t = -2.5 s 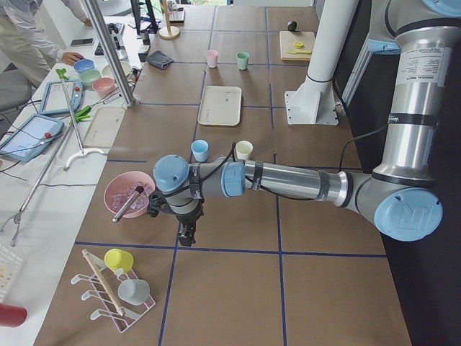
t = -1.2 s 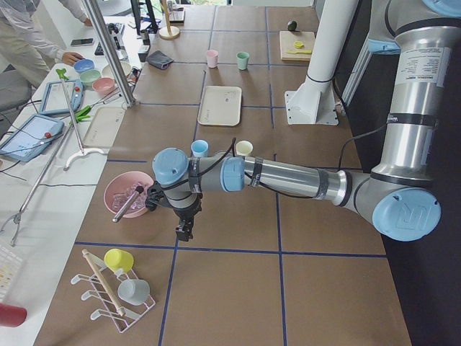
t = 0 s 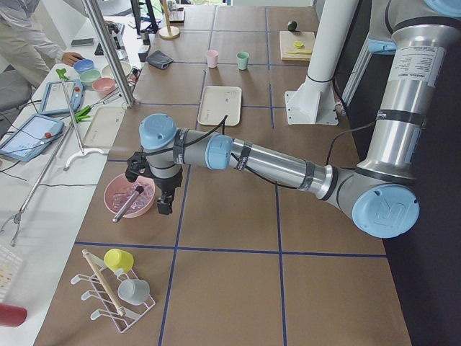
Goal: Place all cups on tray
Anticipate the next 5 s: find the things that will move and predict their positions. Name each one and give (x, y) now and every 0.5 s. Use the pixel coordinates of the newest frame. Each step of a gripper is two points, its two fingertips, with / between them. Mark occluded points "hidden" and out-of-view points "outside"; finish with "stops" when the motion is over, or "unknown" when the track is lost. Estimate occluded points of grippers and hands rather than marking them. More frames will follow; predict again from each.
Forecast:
light blue cup: hidden (200, 151) (200, 151) (200, 151) (200, 151) (200, 151) (197, 148) (193, 144) (194, 136) (200, 123) (205, 112)
robot's left gripper: (169, 211)/(177, 187) (170, 189)/(174, 167) (176, 168)/(177, 148) (187, 162)/(186, 145) (196, 161)/(194, 146) (199, 160)/(198, 151) (203, 159)/(202, 151) (200, 153)/(200, 152) (193, 134)/(192, 133) (205, 113)/(205, 113) (210, 113)/(209, 111)
robot's right gripper: (225, 2)/outside (221, 7)/(220, 2) (219, 12)/(218, 6) stops

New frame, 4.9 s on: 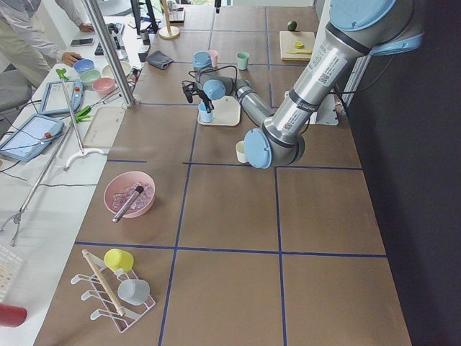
green cup: (243, 61) (243, 61) (243, 61) (243, 61) (243, 61) (243, 61) (242, 61) (242, 61) (238, 67) (233, 75) (228, 83)
robot's left gripper: (210, 113)/(209, 112) (210, 114)/(207, 107) (202, 122)/(198, 108) (196, 132)/(195, 117) stops
robot's right gripper: (219, 13)/(218, 7) (219, 13)/(218, 7) (221, 16)/(221, 10) (235, 34)/(235, 27) (242, 49)/(242, 41) (245, 54)/(245, 46) (245, 57)/(245, 51) (243, 56)/(243, 56) (239, 56)/(239, 56) (230, 67)/(230, 67) (230, 78)/(230, 78)

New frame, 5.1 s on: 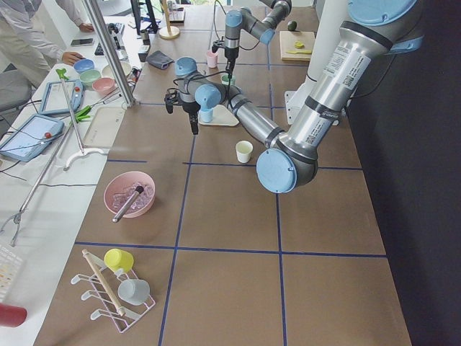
cream cup: (244, 151) (244, 151) (244, 151) (244, 151) (244, 151) (244, 151) (244, 151) (244, 151) (241, 142) (237, 133) (233, 124)
robot's left gripper: (196, 134)/(195, 120) (196, 134)/(195, 120) (196, 134)/(195, 120) (203, 140)/(202, 125) (223, 151)/(221, 135) (241, 153)/(237, 138) (246, 157)/(242, 142) (248, 160)/(244, 146) (247, 157)/(246, 154) (246, 148)/(246, 147) (235, 125)/(235, 125)
robot's right gripper: (231, 79)/(231, 78) (232, 84)/(234, 80) (224, 72)/(228, 65) (215, 54)/(217, 46) (214, 42)/(214, 33) stops

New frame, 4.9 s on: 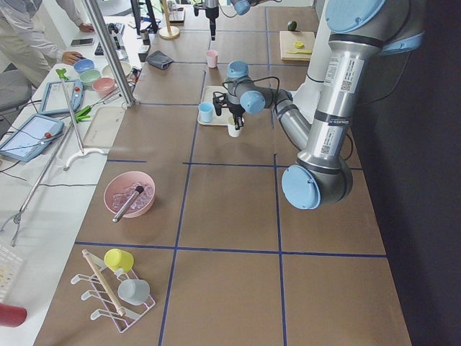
cream cup: (235, 126) (224, 112) (222, 111) stops
pink cup: (212, 58) (212, 58) hidden hidden hidden hidden hidden hidden hidden hidden (217, 85)
robot's left gripper: (237, 129)/(237, 129) (227, 115)/(227, 114) (224, 113)/(224, 112) (224, 114)/(221, 108) (219, 110)/(213, 97) (212, 109)/(207, 96) stops
robot's right gripper: (215, 41)/(214, 33) (215, 41)/(214, 33) (215, 41)/(214, 33) (215, 41)/(214, 33) (213, 42)/(213, 34) (210, 50)/(210, 42) (215, 56)/(214, 48) (213, 55)/(212, 53) (210, 55)/(210, 55) (211, 67)/(211, 67) (219, 80)/(219, 80)

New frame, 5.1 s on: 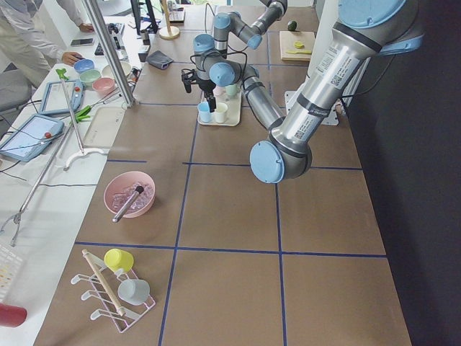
robot's left gripper: (212, 112)/(208, 99) (212, 112)/(208, 98) (211, 118)/(207, 104) (198, 148)/(199, 132) (191, 198)/(198, 178) (197, 237)/(204, 213) (206, 253)/(211, 227) (208, 255)/(212, 229) (207, 252)/(211, 227) stops
robot's right gripper: (219, 81)/(220, 80) (216, 81)/(220, 75) (207, 63)/(211, 56) (208, 37)/(209, 31) (221, 15)/(219, 9) (228, 7)/(226, 1) (229, 5)/outside (231, 2)/outside stops

